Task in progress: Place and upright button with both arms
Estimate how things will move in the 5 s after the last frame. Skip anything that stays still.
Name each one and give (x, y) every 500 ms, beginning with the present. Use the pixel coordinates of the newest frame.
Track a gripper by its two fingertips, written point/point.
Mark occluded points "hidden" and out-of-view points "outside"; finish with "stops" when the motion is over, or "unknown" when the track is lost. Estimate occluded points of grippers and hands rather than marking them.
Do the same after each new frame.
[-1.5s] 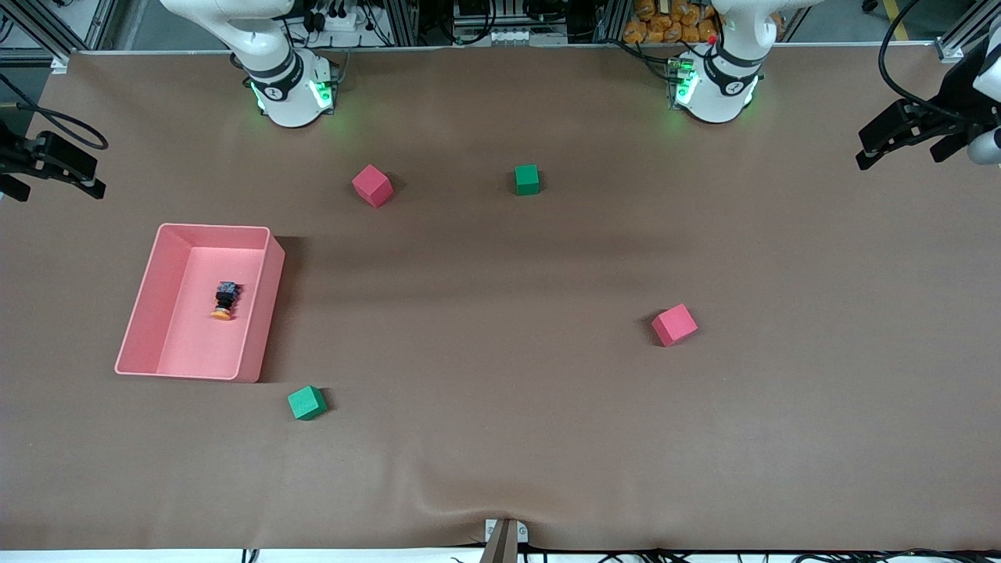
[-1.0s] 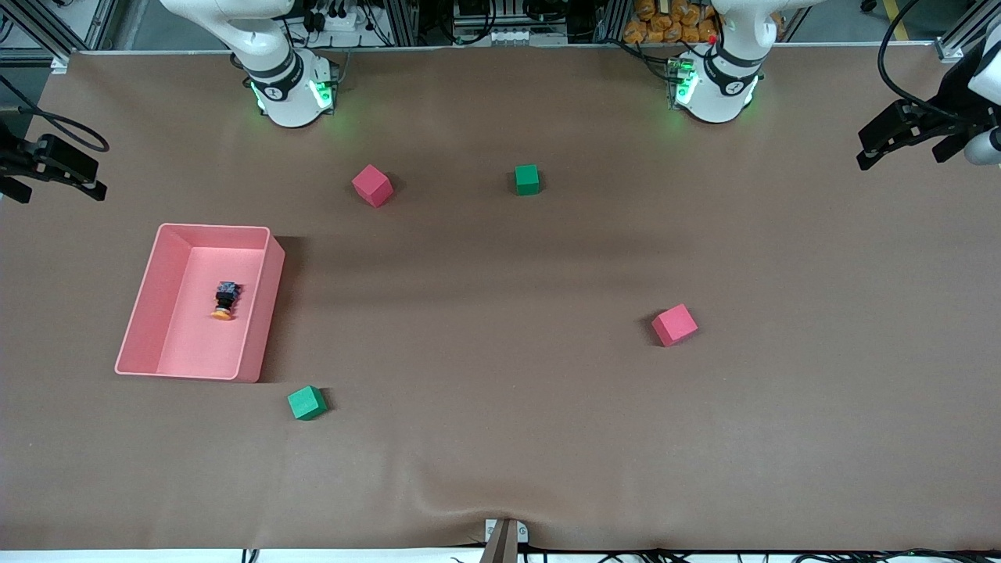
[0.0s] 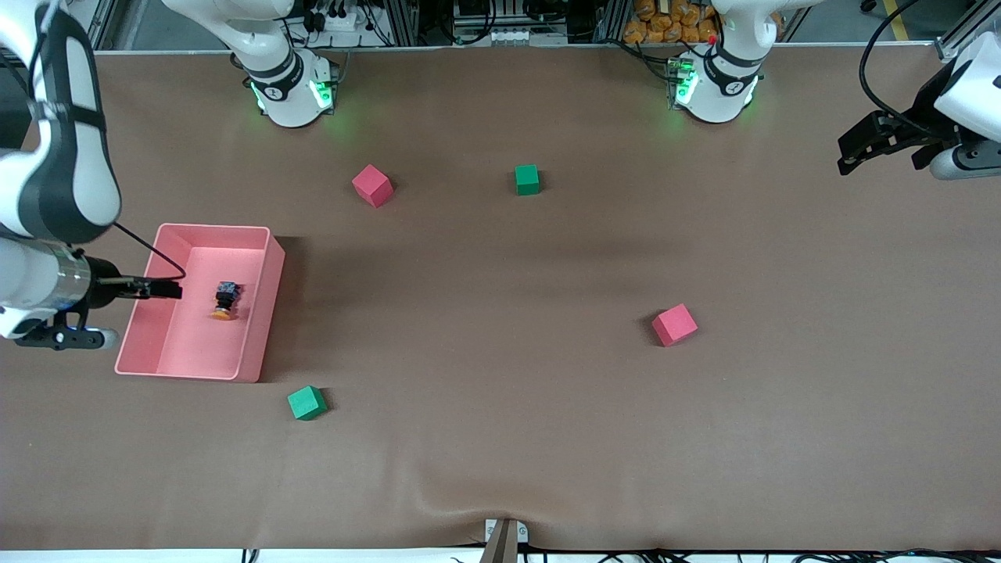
black push button with orange cap: (225, 300) (225, 300) (225, 300) (225, 299) (224, 297) (224, 295) (304, 292) (446, 287) (541, 284) stops
robot's left gripper: (843, 170)/(912, 163) (843, 171)/(912, 165) (843, 171)/(912, 165) (843, 173)/(912, 167) (843, 173)/(912, 167) (843, 173)/(913, 168) (829, 179)/(898, 174) (824, 183)/(892, 179) (797, 203)/(861, 202) (735, 247)/(788, 248) (678, 267)/(727, 270)
robot's right gripper: (126, 290)/(176, 291) (168, 302)/(210, 305) (188, 309)/(227, 311) (205, 311)/(229, 312) (202, 310)/(218, 311) (176, 309)/(195, 309) (292, 303)/(312, 306) (468, 295)/(487, 299) (529, 290)/(546, 292) stops

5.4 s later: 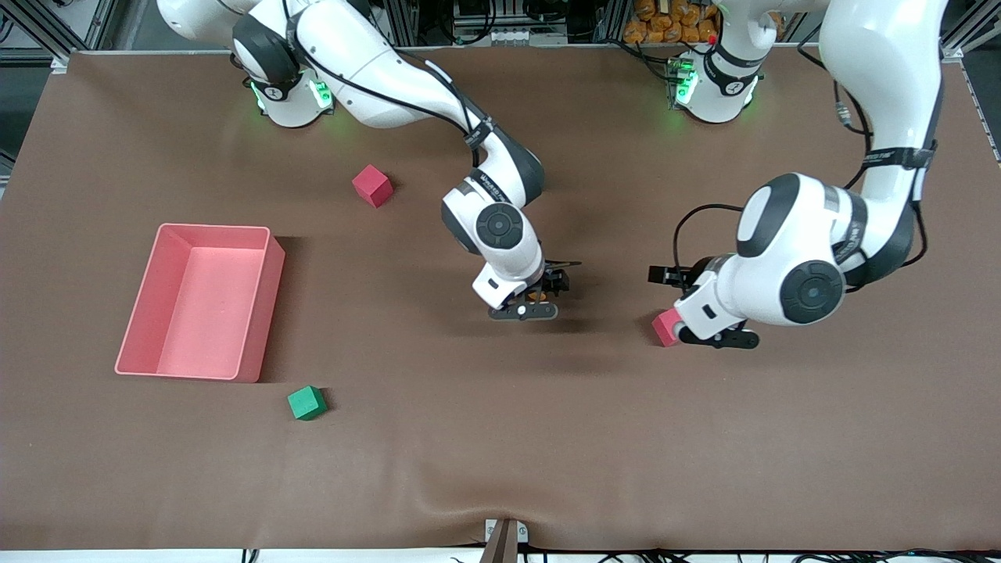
black push button with orange cap: (540, 281) (540, 281) hidden hidden hidden hidden hidden hidden (533, 293) (520, 286) (472, 274)
robot's left gripper: (657, 275)/(704, 280) (606, 270)/(650, 276) (539, 262)/(574, 271) (532, 261)/(561, 272) (528, 266)/(555, 277) (529, 271)/(555, 279) (533, 274)/(551, 279) (532, 275)/(549, 279) (509, 284)/(528, 286) (482, 290)/(503, 292) (437, 273)/(458, 274)
robot's right gripper: (515, 294)/(554, 293) (451, 312)/(496, 317) (284, 320)/(333, 328) (144, 302)/(198, 297) (77, 214)/(138, 223) (88, 197)/(147, 207) (64, 206)/(125, 214) stops

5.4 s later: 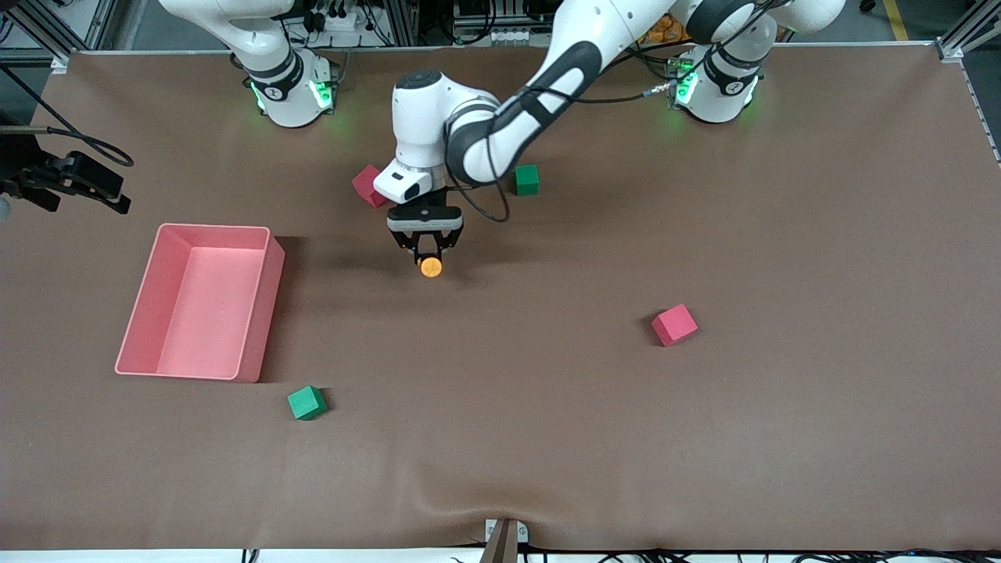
black push button with orange cap: (430, 264) (431, 276) (439, 282) (445, 285) stops
robot's left gripper: (417, 261)/(437, 260) (418, 278)/(437, 279) (432, 287)/(450, 288) (439, 290)/(457, 291) (433, 285)/(466, 286) (422, 253)/(461, 247) (426, 220)/(468, 211) (504, 234)/(556, 230) (605, 236)/(663, 238) (719, 238)/(789, 242) (787, 203)/(857, 201)

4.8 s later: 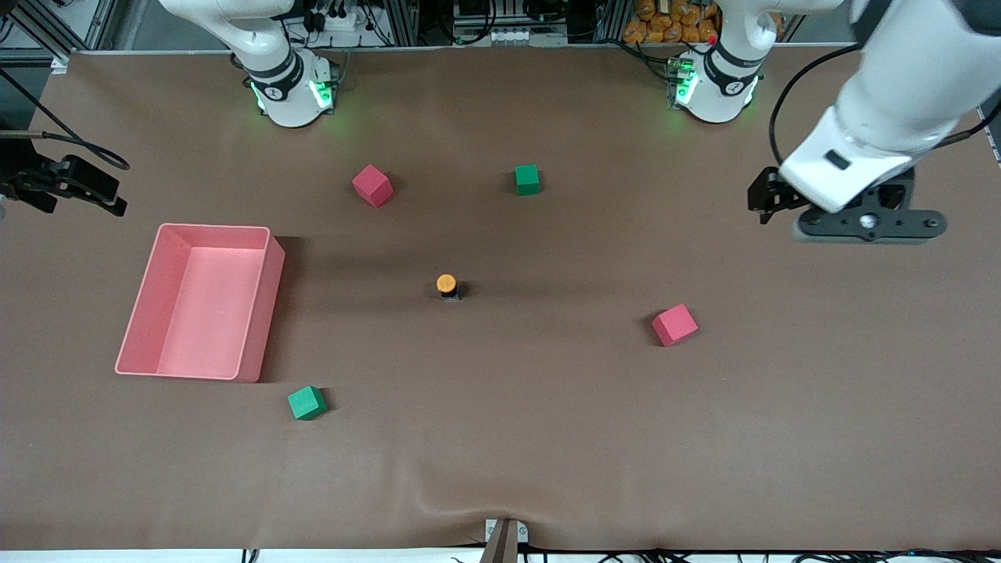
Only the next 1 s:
robot's left gripper: (766, 218)/(839, 219) (805, 175)/(870, 170) (819, 165)/(881, 155)

